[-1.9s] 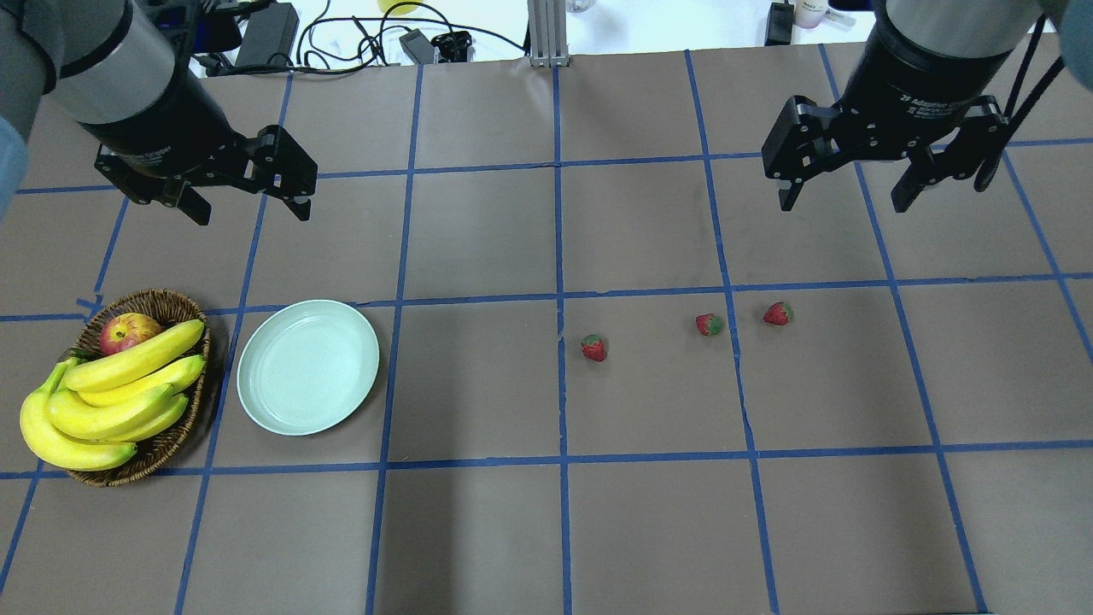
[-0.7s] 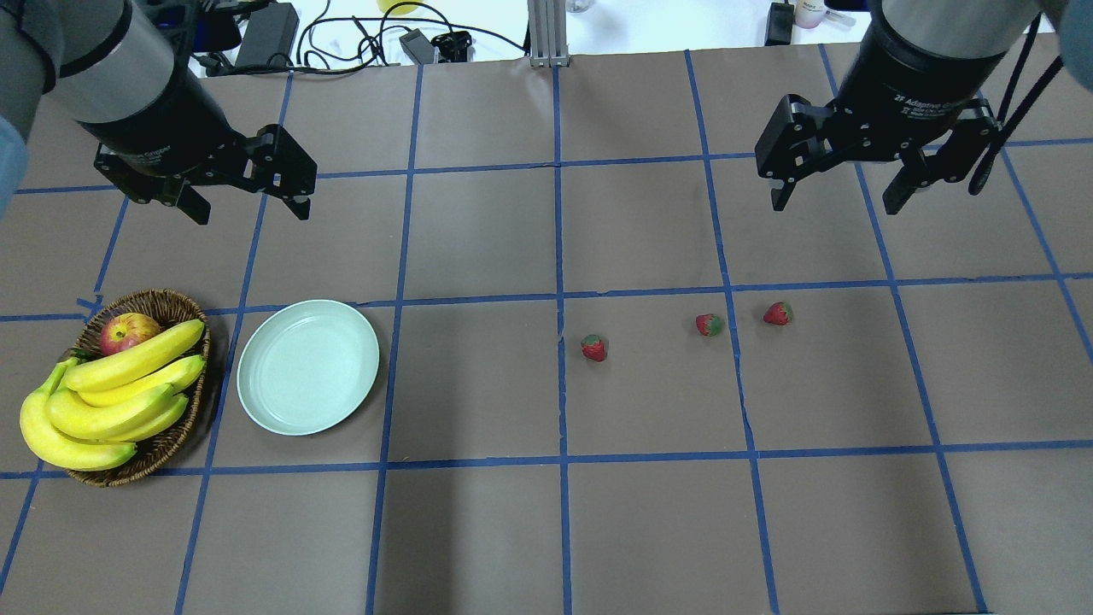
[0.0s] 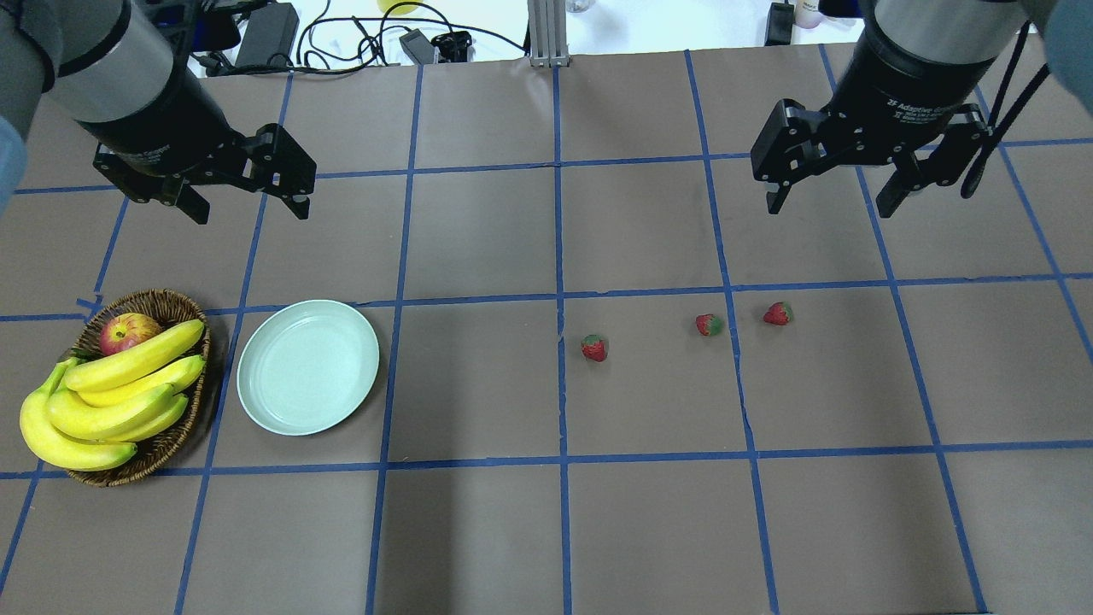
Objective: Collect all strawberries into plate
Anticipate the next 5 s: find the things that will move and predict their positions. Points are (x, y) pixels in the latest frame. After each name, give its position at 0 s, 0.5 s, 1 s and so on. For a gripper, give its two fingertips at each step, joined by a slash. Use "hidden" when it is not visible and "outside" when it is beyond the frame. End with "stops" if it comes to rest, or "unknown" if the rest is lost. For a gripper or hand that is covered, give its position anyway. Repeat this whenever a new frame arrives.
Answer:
robot's right gripper: (774, 207)/(875, 211) (768, 216)/(867, 220) (757, 235)/(853, 237) (724, 254)/(815, 252) (705, 264)/(791, 261) (653, 288)/(730, 283) (606, 313)/(674, 306) (595, 328)/(659, 319) (583, 337)/(644, 325) (581, 346)/(639, 332) (578, 353)/(632, 341)

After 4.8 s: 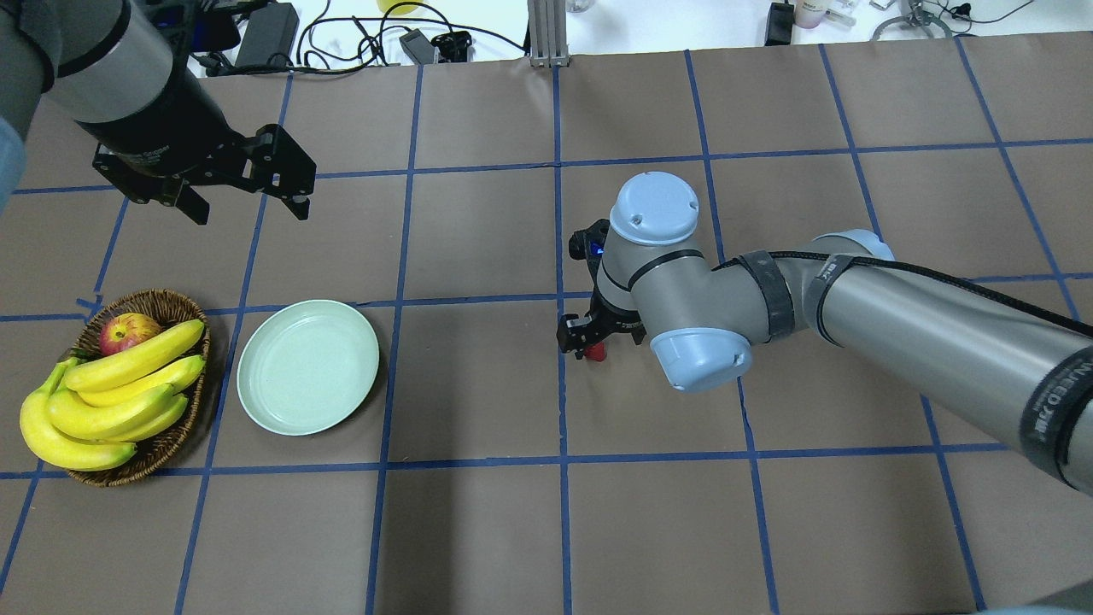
red strawberry: (594, 349) (594, 349) (594, 349) (572, 336) (542, 326) (516, 346) stops
robot's left gripper: (210, 217)/(302, 212) (210, 217)/(302, 212) (210, 218)/(302, 212) (210, 218)/(302, 212) (209, 217)/(302, 212) (209, 217)/(301, 212) (208, 218)/(300, 213) (209, 220)/(302, 215) (222, 230)/(312, 224) (263, 248)/(349, 235) (360, 278)/(437, 259)
robot's right gripper: (578, 352)/(635, 339) (578, 357)/(630, 345) (582, 357)/(610, 351) (580, 336)/(599, 333) (527, 332)/(548, 329) (502, 353)/(522, 350) (500, 359)/(519, 356) (489, 340)/(532, 335) (516, 306)/(579, 298) (625, 268)/(691, 268) (673, 298)/(738, 298)

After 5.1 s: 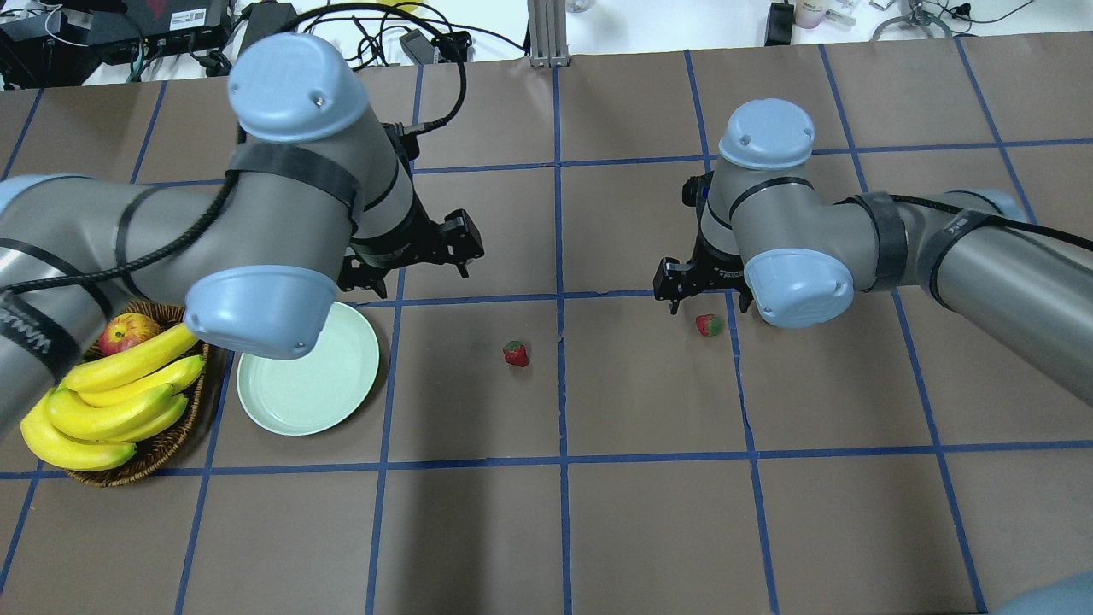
red strawberry: (516, 352) (516, 352) (516, 352) (516, 353) (518, 354) (519, 355) (493, 332) (417, 326) (342, 331) (339, 337) (335, 342)
red strawberry with green top: (709, 325) (709, 325) (709, 325) (707, 318) (704, 304) (699, 290) (650, 289) (587, 307) (535, 329) (522, 339) (509, 349)
robot's left gripper: (382, 288)/(456, 268) (443, 314)/(507, 295) (478, 335)/(537, 318) (494, 356)/(549, 341) (500, 367)/(543, 356) (509, 367)/(531, 361) (489, 345)/(509, 340) (421, 330)/(443, 327) (316, 354)/(337, 352) (281, 373)/(302, 371) (282, 373)/(313, 368)
robot's right gripper: (675, 306)/(739, 305) (683, 321)/(743, 311) (685, 326)/(743, 313) (691, 333)/(729, 324) (699, 328)/(720, 323) (688, 298)/(709, 293) (642, 291)/(663, 288) (570, 311)/(592, 311) (516, 337)/(538, 337) (501, 353)/(522, 352) (495, 356)/(518, 355)

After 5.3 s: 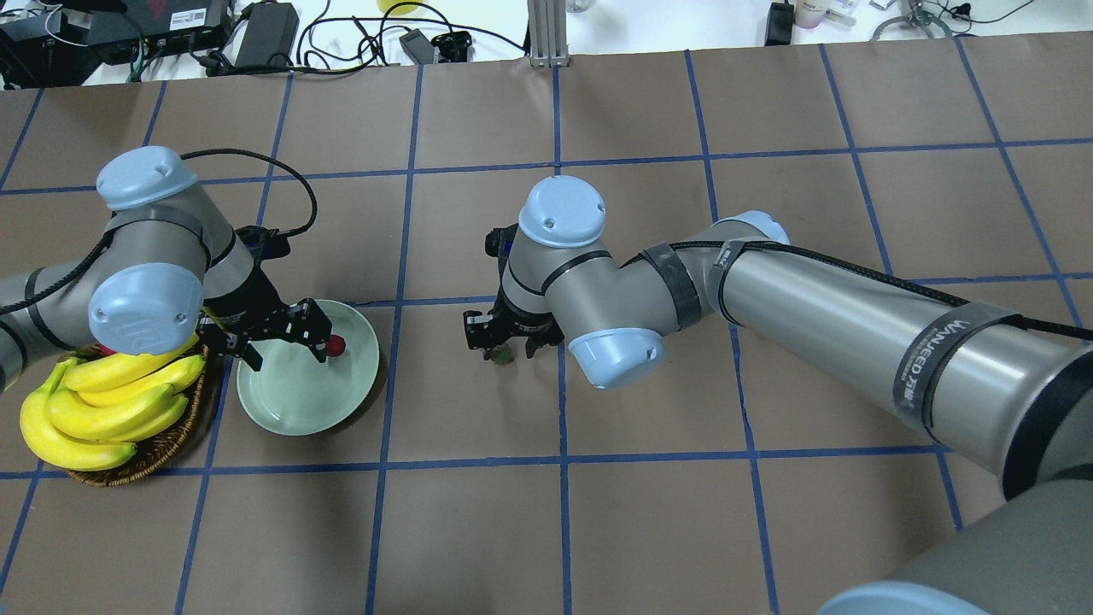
red strawberry with green top: (502, 354) (502, 354) (502, 354) (502, 354) (502, 354) (502, 354) (478, 329) (415, 312) (342, 349) (311, 399) (290, 402)
robot's left gripper: (266, 367)/(320, 359) (253, 337)/(318, 328) (315, 328)/(381, 312) (416, 331)/(478, 311) (471, 353)/(529, 336) (479, 356)/(528, 344) (488, 349)/(509, 344) (412, 308)/(434, 305) (304, 356)/(325, 354) (275, 378)/(315, 373) (257, 339)/(322, 328)
robot's right gripper: (492, 354)/(520, 353) (489, 338)/(546, 336) (578, 297)/(642, 294) (699, 272)/(763, 263) (742, 297)/(795, 271) (755, 311)/(797, 271) (757, 320)/(795, 279) (762, 335)/(799, 295) (771, 327)/(788, 308) (773, 308)/(787, 293) (722, 292)/(739, 280)

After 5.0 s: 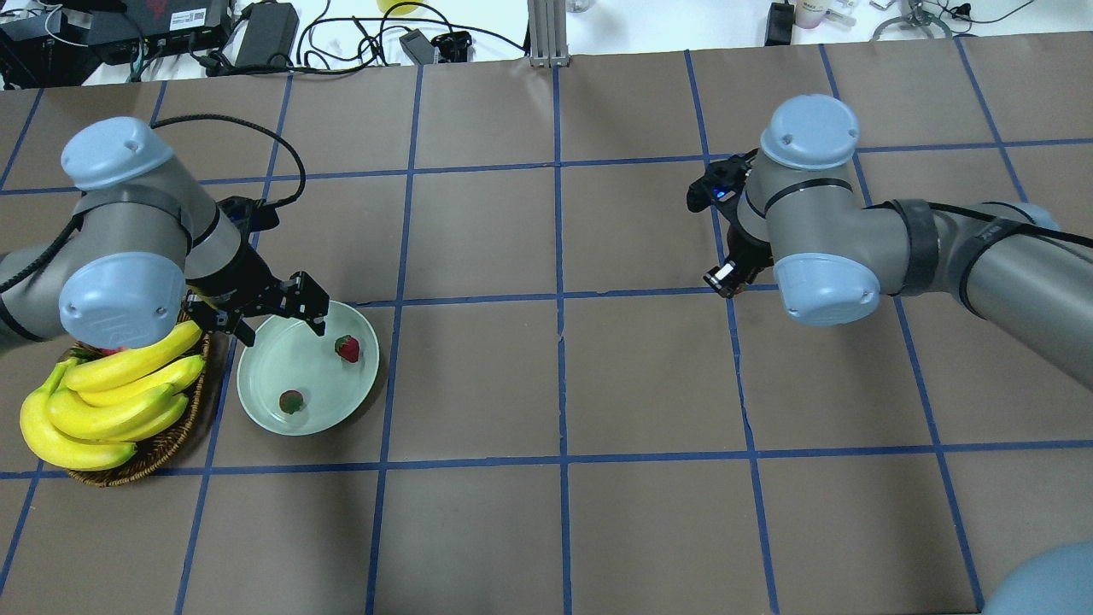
red strawberry: hidden (599, 290) (567, 311) (531, 335) (508, 349) (505, 351) (502, 353) (502, 354) (502, 354) (499, 343) (450, 307)
robot's left gripper: (256, 342)/(321, 331) (285, 298)/(354, 287) (298, 298)/(367, 288) (300, 303)/(369, 293) (302, 304)/(370, 295) (324, 309)/(393, 299) (389, 319)/(455, 304) (463, 342)/(524, 323) (475, 365)/(531, 349) (493, 354)/(515, 348) (450, 317)/(472, 313)
robot's right gripper: (727, 292)/(745, 280) (609, 292)/(630, 286) (526, 323)/(548, 319) (501, 349)/(523, 346) (497, 355)/(524, 350) (502, 338)/(563, 324) (614, 293)/(678, 282) (705, 260)/(778, 250) (729, 243)/(812, 232) (744, 216)/(831, 205) (752, 212)/(840, 203)

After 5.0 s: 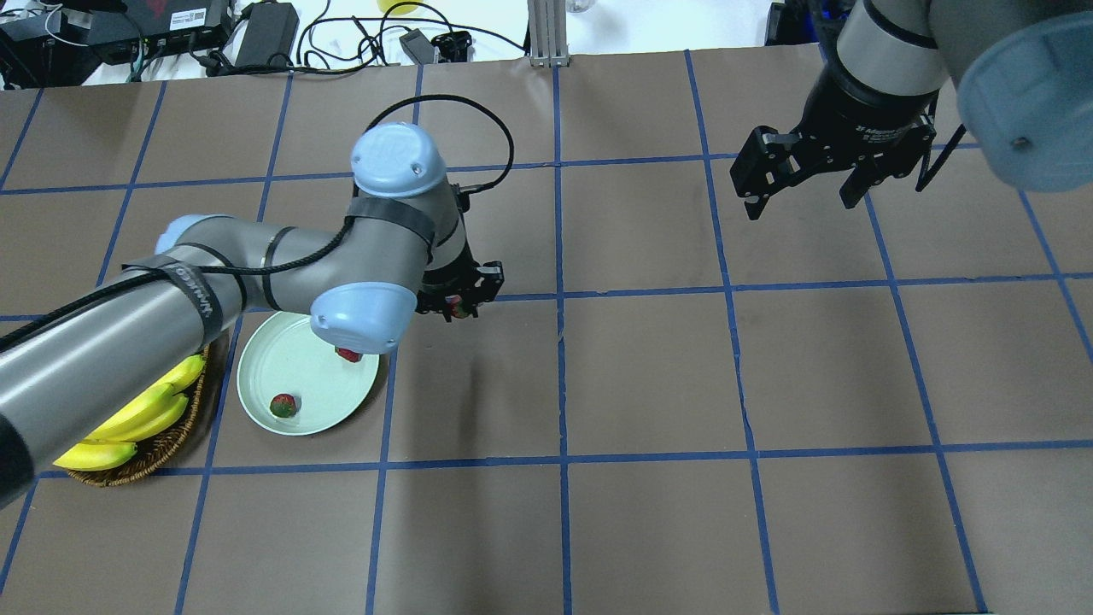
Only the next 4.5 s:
red strawberry: (456, 306) (343, 327) hidden (309, 354) (282, 355) (274, 358) (268, 362) stops
robot's left gripper: (455, 318)/(477, 314) (337, 333)/(360, 332) (290, 386)/(312, 384) (266, 345)/(322, 340) (219, 231)/(296, 228) (225, 170)/(315, 173) (263, 174)/(355, 176) (287, 179)/(378, 177) stops

